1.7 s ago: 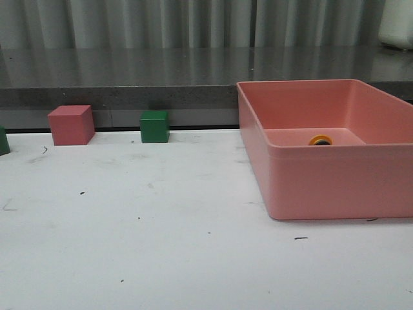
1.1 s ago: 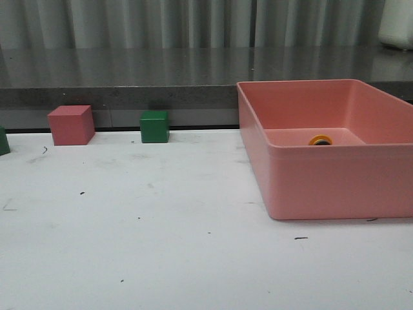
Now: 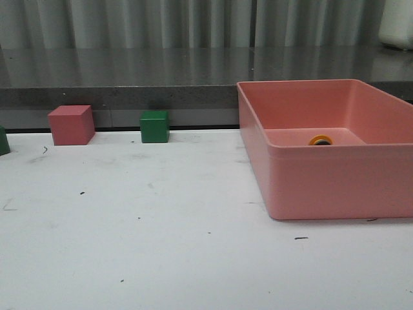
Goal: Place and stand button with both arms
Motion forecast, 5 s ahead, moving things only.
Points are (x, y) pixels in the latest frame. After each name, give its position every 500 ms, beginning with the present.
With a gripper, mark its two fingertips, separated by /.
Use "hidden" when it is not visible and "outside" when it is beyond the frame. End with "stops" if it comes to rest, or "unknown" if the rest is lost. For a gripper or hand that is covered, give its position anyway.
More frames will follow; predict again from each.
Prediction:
yellow-capped push button: (328, 159) (328, 159) (328, 159) (328, 159) (328, 159) (328, 159) (328, 159) (277, 149) (214, 136) (159, 139) (127, 185)
robot's right gripper: outside outside outside outside (364, 55)/outside (322, 118)/(370, 117) (313, 162)/(355, 161) (319, 156)/(343, 156) (259, 98)/(286, 98) (132, 152)/(166, 153) (96, 200)/(129, 205)

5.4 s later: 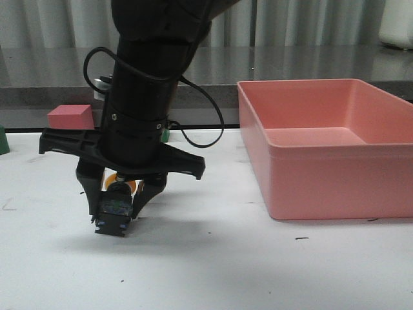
robot's left gripper: outside outside outside outside outside outside (20, 89)/(76, 87) (81, 171)/(136, 170) (91, 197)/(143, 196) (90, 213)/(141, 209) (105, 217)/(131, 215)
robot's right gripper: (98, 212)/(131, 216) (94, 213)/(136, 218) (139, 99)/(184, 97) outside outside outside outside stops

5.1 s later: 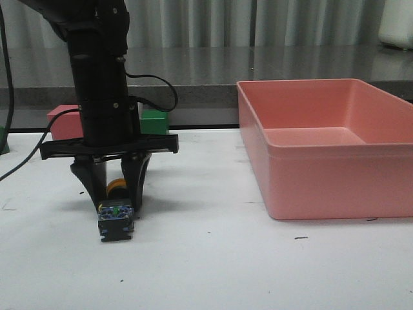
yellow-capped push button: (117, 211) (97, 130) (36, 95) (13, 116) (35, 137) (45, 152) (47, 160) (44, 165) (41, 170) stops
robot's left gripper: (107, 215)/(132, 213) (92, 130)/(117, 130) (33, 69)/(58, 73) outside/(20, 108) (31, 128)/(52, 130) (39, 141)/(59, 144) (52, 159)/(71, 163) (50, 159)/(72, 162) (19, 147)/(53, 154) outside outside

